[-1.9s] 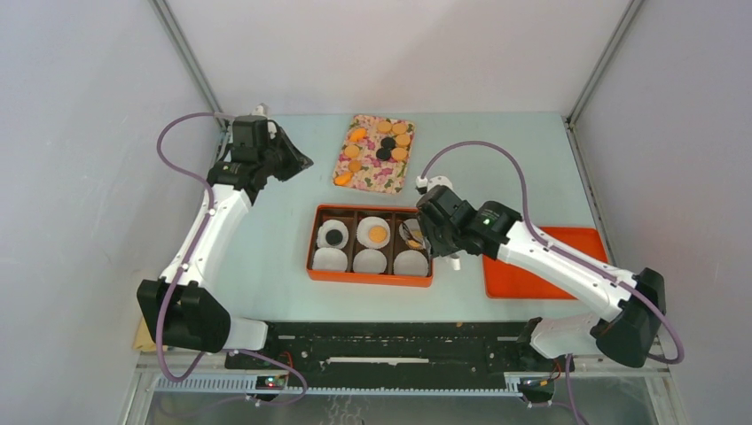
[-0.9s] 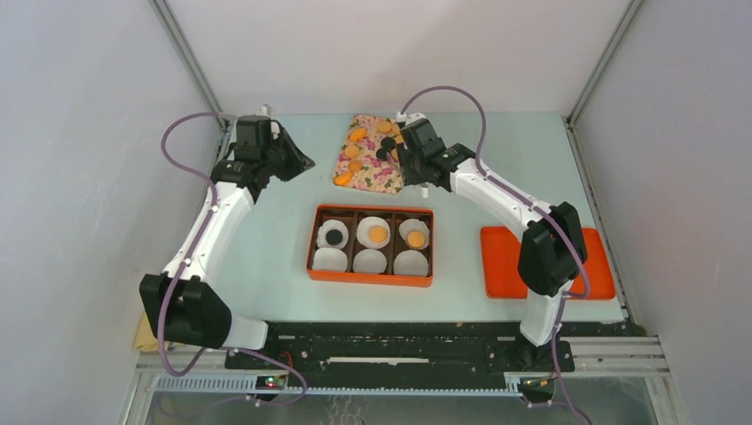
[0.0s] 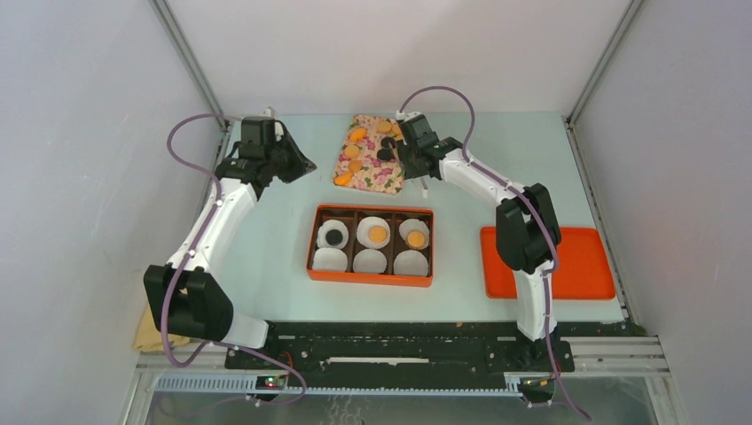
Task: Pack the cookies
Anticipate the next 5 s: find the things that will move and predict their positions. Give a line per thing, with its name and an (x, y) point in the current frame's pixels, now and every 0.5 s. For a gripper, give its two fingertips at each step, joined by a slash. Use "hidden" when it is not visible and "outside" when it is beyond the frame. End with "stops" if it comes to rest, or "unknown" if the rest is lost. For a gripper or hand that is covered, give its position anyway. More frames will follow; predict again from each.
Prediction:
round golden cookie: (398, 154) hidden hidden hidden (350, 220) (343, 254) (342, 254) (334, 254) (334, 263) stops
metal tongs: (410, 168) (412, 168) (410, 169) (405, 186) (386, 232) (370, 259) (362, 260) (356, 257) (355, 257) (361, 226) (386, 179)
right gripper: (405, 177)/(417, 173) (408, 177)/(419, 173) (405, 177)/(417, 173) (402, 194)/(412, 188) (387, 239)/(394, 228) (370, 266)/(378, 254) (361, 268)/(369, 256) (356, 264)/(364, 252) (351, 262)/(360, 251) (357, 237)/(368, 224) (381, 193)/(394, 186)

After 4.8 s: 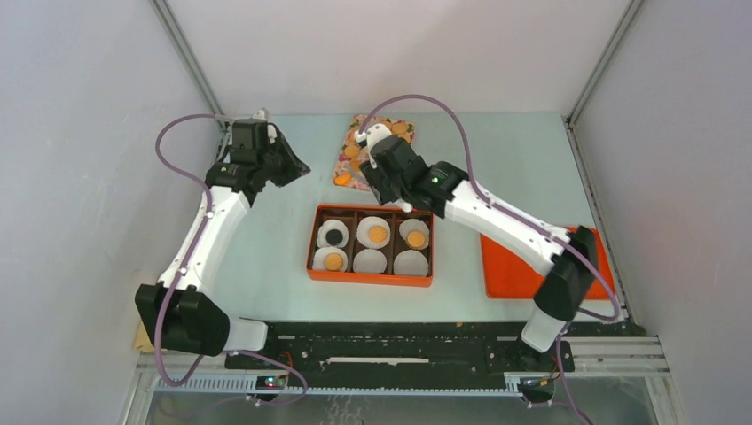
round black cookie: hidden hidden hidden hidden (364, 210) (371, 245) (371, 267) stops
metal tongs: (383, 186) (391, 165) (392, 162) (398, 159) (394, 211) (394, 254) (393, 263) (400, 203) (403, 157) (399, 154) (396, 152)
right gripper: (378, 201)/(391, 193) (386, 178)/(399, 172) (388, 173)/(399, 167) (396, 174)/(408, 168) (396, 222)/(405, 212) (396, 264)/(404, 252) (394, 271)/(402, 259) (399, 215)/(410, 207) (399, 171)/(412, 164) (395, 165)/(408, 159) (392, 161)/(404, 156)

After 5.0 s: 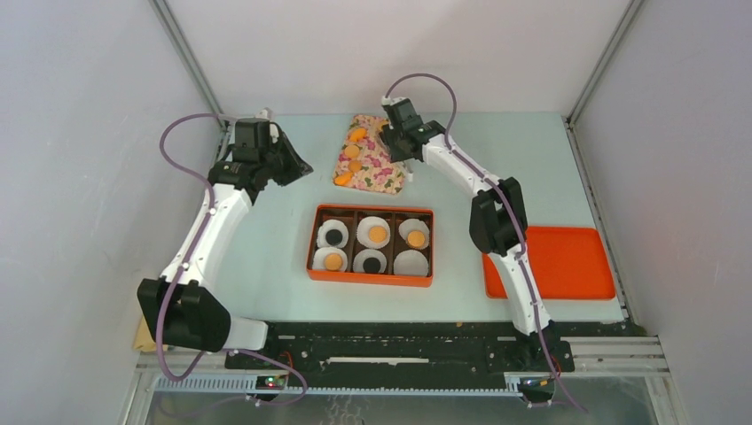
round black cookie: hidden hidden (411, 157) (413, 229) (412, 262) stops
metal tongs: (396, 153) (398, 155) (423, 167) (434, 238) (436, 270) (437, 282) (455, 363) (464, 386) stops
left gripper: (313, 168)/(310, 171) (313, 169)/(310, 173) (313, 168)/(310, 171) (319, 169)/(317, 173) (321, 168)/(319, 173) (321, 168)/(319, 173) (322, 168)/(320, 173) (325, 171)/(323, 175) (330, 173)/(328, 177) stops
right gripper: (392, 161)/(404, 156) (395, 162)/(407, 157) (424, 176)/(433, 168) (436, 247)/(443, 236) (437, 277)/(443, 265) (439, 271)/(446, 258) (462, 224)/(473, 225) (464, 251)/(477, 252) (468, 240)/(483, 241) (471, 257)/(487, 257) (478, 265)/(485, 262)

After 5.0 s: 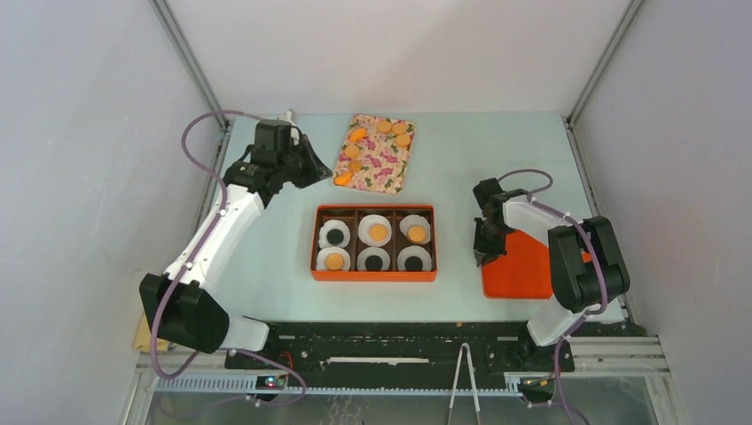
flat orange lid: (545, 263) (532, 250) (477, 205) (459, 193) (441, 182) (442, 175) (427, 171) (412, 170) (413, 168) (425, 159) (452, 129)
left gripper: (333, 173)/(330, 177) (340, 169)/(337, 174) (385, 157)/(381, 162) (391, 164)/(387, 169) (397, 171)/(392, 176) (406, 175)/(401, 180) (398, 168)/(393, 173) (389, 166)/(384, 170) (374, 145)/(369, 150) (339, 84)/(335, 90) (312, 137)/(309, 142)
right gripper: (478, 265)/(485, 262) (470, 236)/(477, 235) (441, 221)/(448, 219) (423, 224)/(430, 220) (406, 226)/(413, 221) (402, 217)/(409, 212) (397, 207)/(405, 203) (397, 203)/(405, 201) (404, 203)/(412, 200) (425, 200)/(432, 196) (460, 154)/(464, 159)

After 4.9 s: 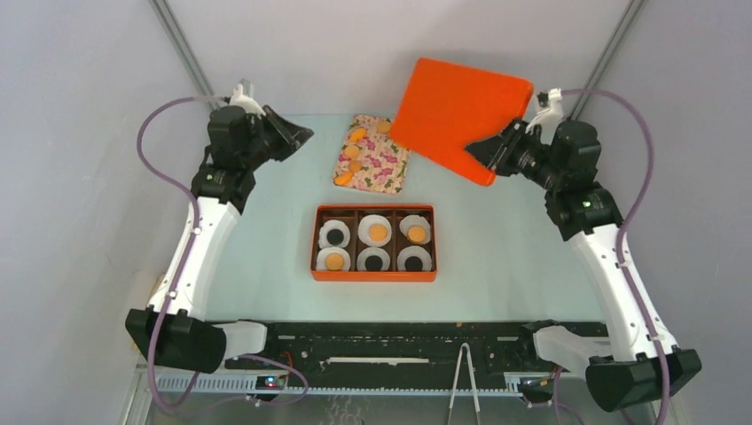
orange box with paper cups: (375, 243) (375, 243) (375, 243) (376, 244) (378, 247) (383, 247) (389, 245) stops
flat orange lid: (461, 120) (397, 194) (371, 219) (371, 225) (374, 232) (380, 235) (387, 237) stops
left gripper: (313, 131)/(310, 136) (306, 172)/(302, 180) (310, 207)/(307, 214) (312, 211)/(308, 218) (316, 214)/(312, 221) (339, 233)/(333, 239) (353, 234)/(348, 240) (360, 231)/(354, 237) (360, 231)/(354, 237) (342, 243)/(336, 249) (334, 252)/(329, 258)
right gripper: (465, 147)/(469, 151) (428, 206)/(431, 211) (399, 223)/(402, 226) (399, 229)/(403, 232) (403, 238)/(406, 241) (410, 242)/(414, 244) (419, 236)/(425, 240) (437, 233)/(448, 244) (460, 237)/(465, 243) (459, 238)/(462, 240) (454, 236)/(457, 239)

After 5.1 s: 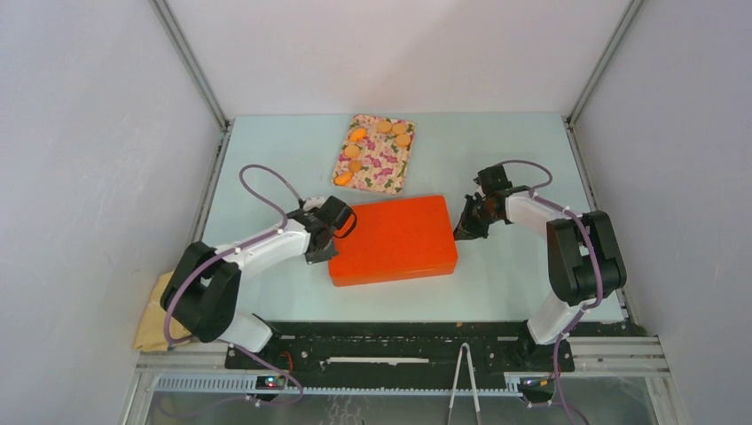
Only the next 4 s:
left gripper: (336, 252)/(330, 258) (355, 243)/(350, 249) (374, 234)/(369, 239) (387, 233)/(382, 238) (390, 234)/(385, 238) (390, 234)/(385, 238) (370, 231)/(364, 236) (345, 219)/(339, 224) (335, 214)/(329, 220)
right gripper: (454, 236)/(457, 239) (450, 225)/(454, 228) (446, 214)/(452, 217) (435, 245)/(442, 246) (430, 231)/(437, 232) (437, 205)/(444, 207) (437, 199)/(444, 202) (444, 199)/(451, 202) (450, 201)/(457, 203)

